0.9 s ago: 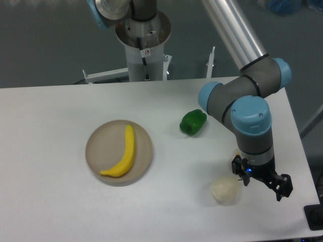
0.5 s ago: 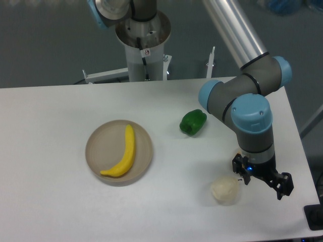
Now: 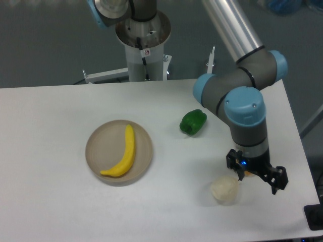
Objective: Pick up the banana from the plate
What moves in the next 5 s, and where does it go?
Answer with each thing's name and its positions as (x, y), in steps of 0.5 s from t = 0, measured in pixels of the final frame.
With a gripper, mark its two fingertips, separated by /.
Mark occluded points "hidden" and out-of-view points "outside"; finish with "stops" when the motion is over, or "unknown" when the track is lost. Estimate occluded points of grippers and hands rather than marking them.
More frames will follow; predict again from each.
yellow banana: (125, 156) (125, 156) (125, 156) (125, 156) (125, 156) (125, 156) (122, 157) (126, 159) (141, 161) (191, 158) (216, 156)
gripper: (278, 193)/(246, 180) (236, 161)/(206, 153) (189, 152)/(161, 146) (158, 155)/(131, 148) (147, 150)/(122, 143) (142, 152)/(118, 144) (135, 152)/(125, 149) (136, 153)/(126, 150) (156, 156)/(146, 153) (213, 151)/(201, 147) (236, 153)/(225, 149)

